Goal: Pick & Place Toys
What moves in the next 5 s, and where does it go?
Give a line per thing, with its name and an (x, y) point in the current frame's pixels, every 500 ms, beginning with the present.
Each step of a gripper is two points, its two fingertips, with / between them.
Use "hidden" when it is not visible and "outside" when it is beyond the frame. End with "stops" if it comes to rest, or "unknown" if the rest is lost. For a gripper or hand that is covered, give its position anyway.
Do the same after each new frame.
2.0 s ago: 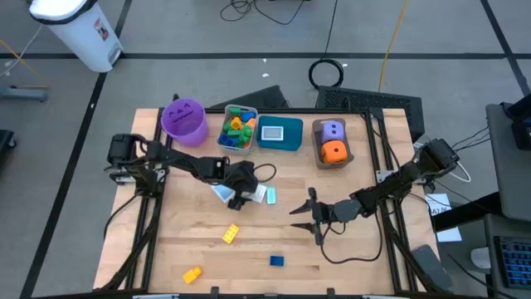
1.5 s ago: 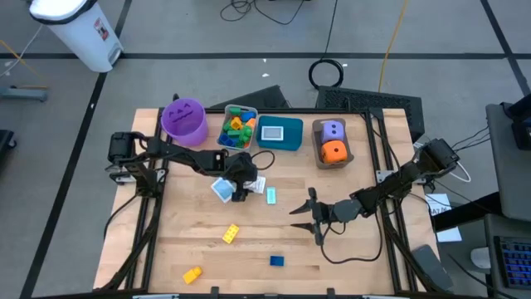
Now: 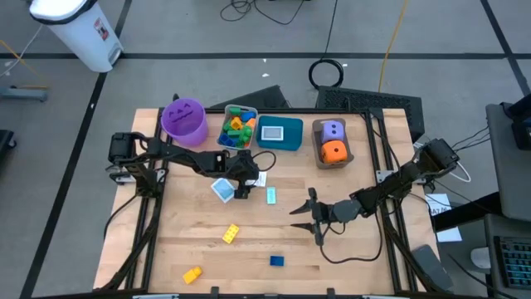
white playing card: (256, 179) (256, 178) (256, 178) (256, 178) (256, 178) (256, 178) (257, 178) (259, 180) (261, 192) (263, 196) (263, 197)
robot's left gripper: (256, 169)/(255, 185) (255, 165)/(255, 184) (255, 167)/(256, 185) (255, 169)/(254, 187) (254, 167)/(254, 185) (255, 170)/(255, 188) (257, 171)/(257, 186) (261, 172)/(260, 188) (261, 186)/(259, 200) (264, 191)/(261, 205) (265, 193)/(260, 208)
robot's right gripper: (290, 224)/(289, 214) (290, 224)/(289, 214) (290, 224)/(289, 214) (290, 224)/(289, 214) (290, 224)/(289, 214) (290, 224)/(289, 214) (290, 224)/(289, 214) (290, 223)/(289, 213) (277, 213)/(276, 203) (267, 207)/(265, 196) (265, 201)/(265, 195)

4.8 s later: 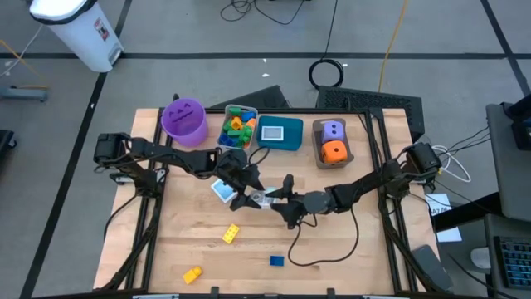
white playing card: (263, 198) (264, 197) (265, 186) (267, 169) (273, 132) (275, 123) (272, 126) (273, 128) stops
robot's left gripper: (265, 193)/(260, 208) (266, 191)/(261, 207) (266, 174)/(261, 191) (248, 132)/(249, 154) (255, 151)/(251, 172) (268, 175)/(261, 197) (257, 183)/(245, 206) (252, 182)/(241, 206) (255, 175)/(250, 199) (246, 176)/(247, 198) (240, 196)/(241, 217)
robot's right gripper: (265, 203)/(265, 194) (265, 200)/(265, 196) (266, 199)/(266, 195) (273, 175)/(273, 171) (279, 134)/(280, 130) (280, 127)/(282, 125) (277, 131)/(279, 128) (276, 130)/(280, 125) (274, 132)/(276, 123) (275, 198)/(272, 187) (272, 224)/(269, 213)

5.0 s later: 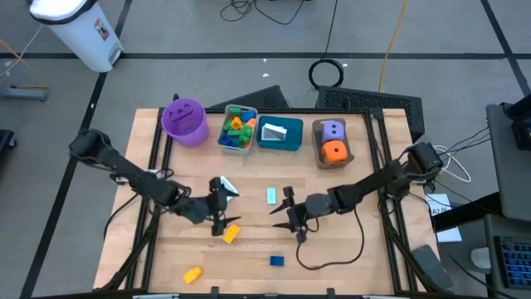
light blue toy brick: (271, 195) (271, 195) (271, 195) (271, 194) (271, 191) (271, 188) (267, 189) (265, 190) (263, 191) (260, 192) (258, 192)
robot's left gripper: (240, 196)/(241, 217) (238, 206)/(240, 226) (238, 204)/(241, 225) (238, 204)/(240, 225) (238, 204)/(240, 225) (238, 204)/(240, 225) (239, 202)/(241, 223) (251, 189)/(256, 207) (257, 175)/(263, 190) (263, 180)/(264, 196) (268, 189)/(265, 205)
robot's right gripper: (272, 224)/(269, 213) (269, 215)/(267, 205) (269, 205)/(268, 196) (272, 204)/(271, 195) (272, 199)/(272, 193) (272, 196)/(272, 196) (269, 195)/(269, 195) (265, 198)/(265, 198) (262, 200)/(262, 200) (259, 200)/(259, 200) (257, 203)/(257, 203)

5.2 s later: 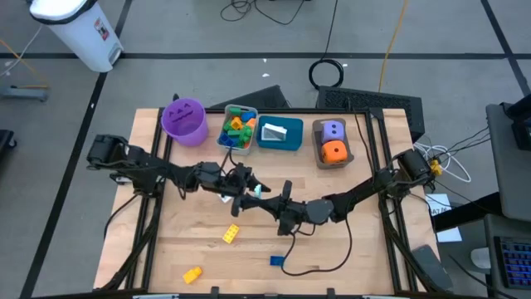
light blue toy brick: (258, 193) (257, 193) (256, 192) (258, 195) (256, 194) (252, 189) (249, 186) (249, 185) (249, 185) (248, 184) (249, 179)
robot's left gripper: (271, 191)/(268, 204) (270, 195)/(267, 203) (269, 195)/(267, 203) (271, 186)/(269, 192) (263, 161)/(263, 164) (261, 165)/(261, 170) (255, 178)/(257, 194) (251, 175)/(255, 190) (247, 175)/(252, 189) (248, 178)/(251, 187) (249, 176)/(252, 183)
robot's right gripper: (258, 203)/(258, 203) (258, 203)/(258, 203) (258, 204)/(258, 202) (261, 198)/(263, 191) (271, 193)/(274, 185) (270, 203)/(271, 192) (274, 203)/(274, 193) stops

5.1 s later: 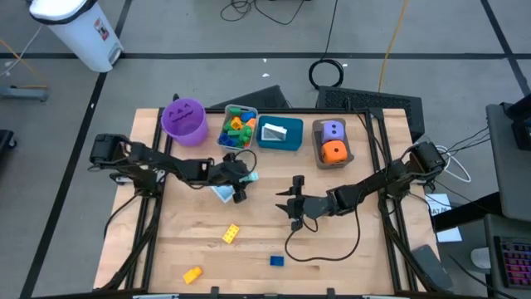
light blue toy brick: (249, 178) (237, 140) (231, 135) (231, 137) hidden (231, 138) stops
robot's left gripper: (250, 174)/(252, 182) (237, 138)/(242, 144) (229, 131)/(236, 138) (231, 128)/(239, 136) (259, 144)/(262, 155) (266, 199)/(262, 214) (260, 230)/(253, 246) (240, 230)/(234, 248) (230, 228)/(226, 245) (236, 215)/(235, 232) (236, 215)/(235, 232)

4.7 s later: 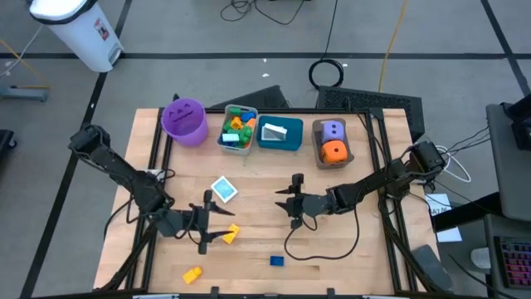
dark blue toy brick: (276, 261) (276, 261) (276, 261) (276, 261) (276, 261) (276, 261) (276, 261) (276, 259) (275, 251) (275, 235) (275, 218)
robot's left gripper: (236, 216)/(234, 232) (237, 214)/(236, 230) (237, 210)/(237, 226) (237, 217)/(235, 233) (237, 216)/(235, 232) (237, 216)/(235, 232) (237, 216)/(235, 232) (237, 216)/(235, 232) (237, 216)/(235, 232) (237, 216)/(236, 231) (251, 189)/(255, 202)
robot's right gripper: (275, 202)/(275, 193) (275, 202)/(275, 193) (272, 202)/(273, 192) (274, 238)/(272, 228) (278, 250)/(276, 240) (276, 268)/(274, 257) (277, 267)/(273, 252) (278, 269)/(273, 251) (276, 257)/(274, 244) (275, 254)/(273, 246) (274, 229)/(273, 220)

